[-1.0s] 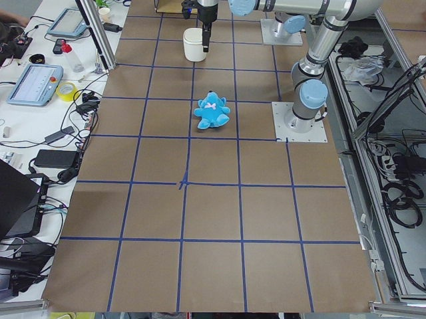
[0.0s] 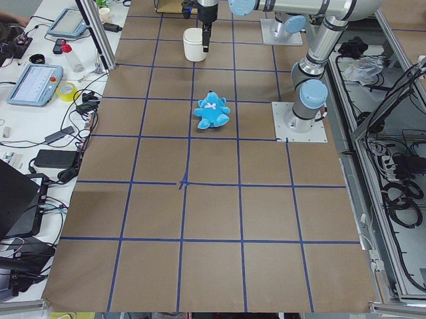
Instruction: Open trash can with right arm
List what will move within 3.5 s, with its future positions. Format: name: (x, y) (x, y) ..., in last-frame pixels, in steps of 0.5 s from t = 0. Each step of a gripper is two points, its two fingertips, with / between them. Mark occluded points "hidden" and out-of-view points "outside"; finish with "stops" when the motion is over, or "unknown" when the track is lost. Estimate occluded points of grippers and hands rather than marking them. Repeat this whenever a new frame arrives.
left gripper: (194, 10)/(195, 10) (194, 15)/(195, 15) (194, 20)/(195, 20) (194, 27)/(195, 27) (194, 27)/(195, 27) (194, 20)/(195, 20) (194, 12)/(195, 12) (194, 11)/(195, 11)

